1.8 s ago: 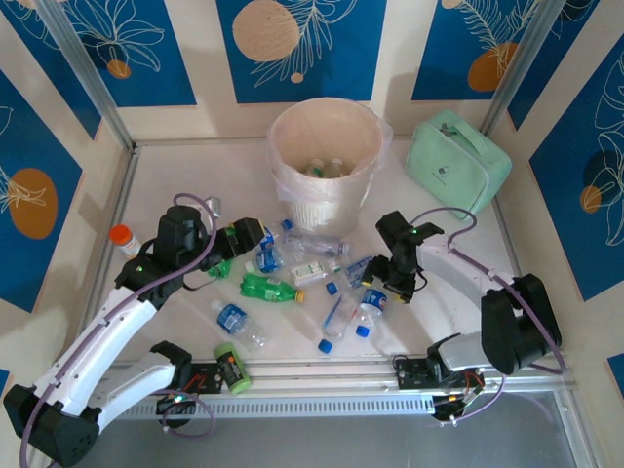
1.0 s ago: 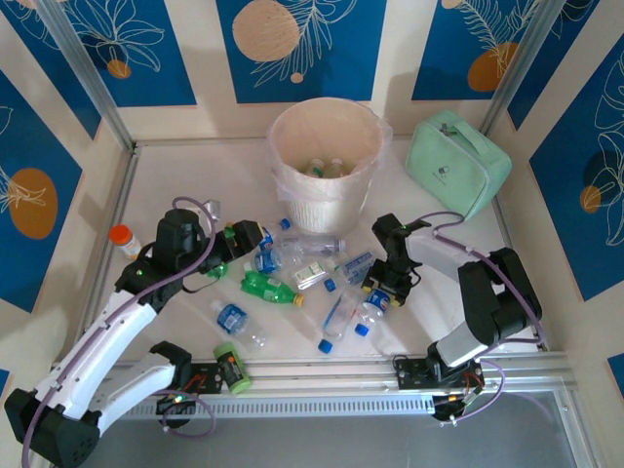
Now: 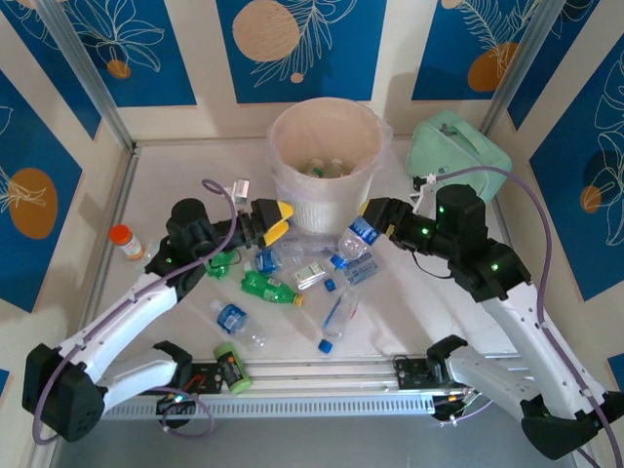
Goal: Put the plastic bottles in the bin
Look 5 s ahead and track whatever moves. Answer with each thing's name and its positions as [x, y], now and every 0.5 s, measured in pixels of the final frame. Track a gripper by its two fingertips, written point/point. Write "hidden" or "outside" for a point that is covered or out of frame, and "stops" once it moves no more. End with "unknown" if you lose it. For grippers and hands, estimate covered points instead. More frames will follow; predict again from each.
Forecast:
clear bottle with dark blue label and blue cap: [359, 236] [354, 219] [348, 202] [344, 188] [346, 189] [348, 186] [340, 155] [319, 99] [318, 121] [322, 138] [327, 155]
robot's left gripper: [288, 225]/[292, 211] [325, 218]/[320, 201] [323, 212]/[316, 200] [325, 215]/[321, 208] [324, 216]/[323, 213] [325, 215]/[325, 213] [310, 183]/[311, 182] [294, 125]/[299, 121] [295, 142]/[306, 137] [288, 143]/[307, 133] [223, 182]/[252, 175]
robot's right gripper: [363, 209]/[376, 218] [348, 182]/[356, 192] [345, 170]/[352, 181] [350, 164]/[357, 175] [351, 168]/[358, 179] [367, 175]/[382, 193] [405, 195]/[425, 213] [395, 216]/[416, 234] [392, 227]/[412, 246] stops

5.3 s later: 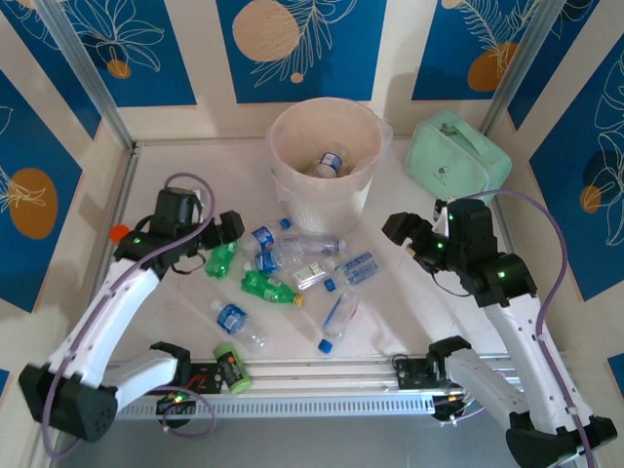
green bottle with yellow cap: [222, 253] [222, 253] [222, 252] [222, 251] [222, 251] [216, 226] [219, 196] [253, 190] [292, 208] [300, 215] [300, 215]
robot's left gripper: [204, 235]/[236, 224] [200, 253]/[233, 241] [202, 268]/[232, 257] [209, 264]/[232, 257] [213, 264]/[231, 258] [205, 258]/[224, 251] [205, 210]/[222, 203] [245, 211]/[260, 211] [282, 224]/[295, 235] [287, 226]/[300, 238] [287, 226]/[300, 239]
robot's right gripper: [387, 227]/[409, 245] [378, 231]/[400, 249] [375, 232]/[397, 250] [375, 231]/[397, 249] [373, 229]/[395, 247] [369, 216]/[392, 233] [355, 214]/[379, 224] [358, 189]/[381, 199] [332, 186]/[353, 192] [314, 188]/[331, 193] [316, 190]/[327, 193]

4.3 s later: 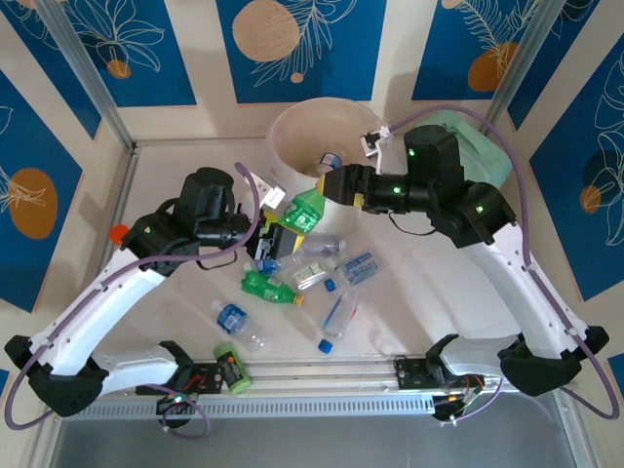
green bottle with yellow cap: [300, 214] [300, 215] [300, 215] [305, 200] [318, 161] [325, 131] [317, 152] [310, 158] stops
clear bottle with blue label and white cap: [239, 325] [239, 325] [239, 325] [239, 325] [239, 325] [239, 325] [239, 325] [239, 325] [242, 322] [245, 320] [247, 314]
robot's left gripper: [287, 226]/[300, 238] [287, 226]/[300, 239] [286, 228]/[299, 240] [260, 209]/[291, 227] [196, 211]/[236, 207] [199, 252]/[231, 236] [197, 285]/[225, 266] [202, 304]/[224, 285] [214, 304]/[228, 286] [216, 305]/[230, 288] [223, 301]/[233, 289]
robot's right gripper: [319, 186]/[337, 191] [315, 190]/[328, 193] [318, 193]/[325, 194] [323, 184]/[329, 185] [349, 146]/[355, 149] [356, 104]/[361, 109] [341, 111]/[355, 123] [334, 117]/[357, 133] [348, 199]/[373, 207] [352, 218]/[378, 225] [353, 231]/[379, 238]

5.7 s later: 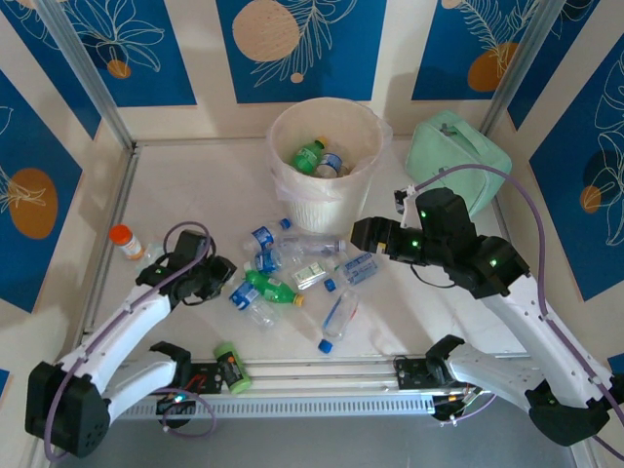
clear bottle with blue label and white cap: [251, 301] [265, 278] [279, 255] [289, 242] [292, 243] [295, 240] [297, 230] [300, 220] [313, 178] [324, 130] [318, 148]
robot's left gripper: [225, 280]/[231, 271] [239, 244]/[243, 236] [258, 215]/[260, 209] [268, 206]/[269, 199] [274, 208]/[274, 201] [275, 208]/[276, 202] [276, 209]/[277, 203] [270, 216]/[273, 192] [232, 213]/[249, 197] [222, 227]/[245, 211] [216, 238]/[244, 224]
robot's right gripper: [353, 233]/[378, 239] [336, 229]/[360, 233] [308, 239]/[333, 241] [302, 239]/[327, 240] [288, 232]/[315, 230] [271, 239]/[298, 233] [274, 240]/[294, 236] [280, 236]/[297, 232] [310, 155]/[327, 158] [323, 108]/[337, 119] [312, 106]/[336, 124]

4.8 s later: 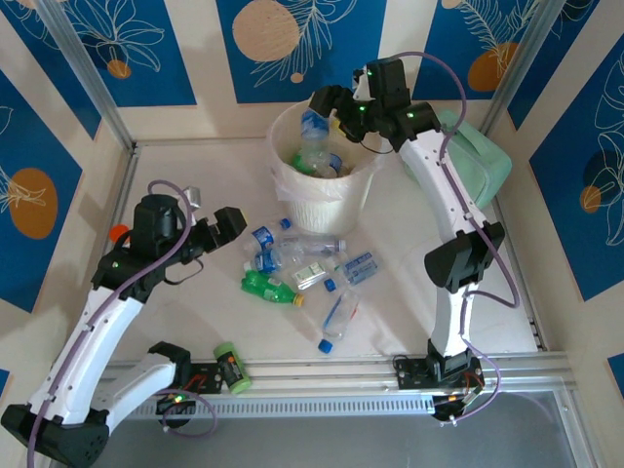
clear bottle with blue label and white cap: [315, 138] [322, 162] stops
square clear bottle with blue cap: [339, 319] [339, 319] [339, 319] [339, 319] [339, 319] [339, 319] [338, 315] [334, 298] [329, 267] [325, 242] [323, 240]
robot's left gripper: [216, 234]/[243, 219] [215, 244]/[243, 230] [218, 256]/[243, 242] [219, 257]/[243, 241] [218, 257]/[242, 242] [218, 257]/[242, 242] [218, 257]/[242, 242] [226, 244]/[248, 230] [268, 232]/[284, 230] [303, 243]/[322, 252] [309, 245]/[329, 258]
robot's right gripper: [313, 107]/[333, 123] [315, 115]/[342, 130] [350, 249]/[381, 254] [345, 293]/[375, 304] [332, 301]/[362, 309] [335, 306]/[359, 312] [337, 304]/[355, 310] [334, 282]/[351, 288] [331, 236]/[347, 243] [332, 226]/[346, 233] [328, 227]/[341, 234]

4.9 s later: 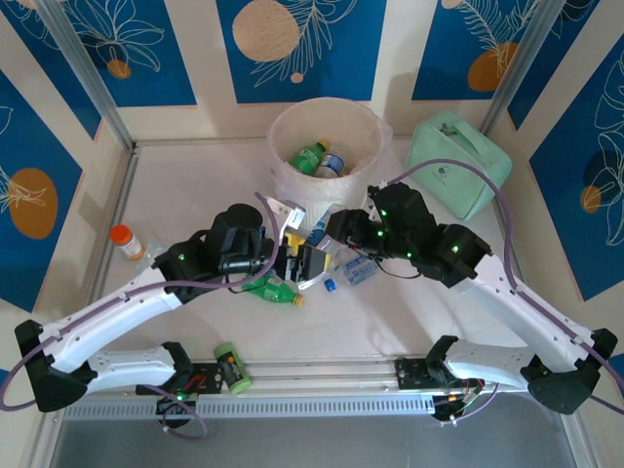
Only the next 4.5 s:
square clear bottle with blue cap: [324, 240] [321, 240] [315, 234] [309, 161] [308, 114] [318, 131] [331, 158] stops
robot's left gripper: [309, 245]/[329, 257] [311, 248]/[328, 260] [307, 245]/[322, 255] [296, 181]/[317, 188] [299, 118]/[319, 119] [298, 130]/[322, 131] [292, 129]/[319, 129] [241, 202]/[265, 204] [232, 242]/[254, 241] [236, 243]/[257, 241]
robot's right gripper: [329, 226]/[342, 234] [325, 228]/[338, 236] [336, 217]/[361, 234] [394, 224]/[416, 248] [395, 234]/[417, 257] [393, 238]/[415, 262] [387, 239]/[411, 262] [365, 250]/[392, 272] [358, 253]/[382, 273] [362, 255]/[378, 270]

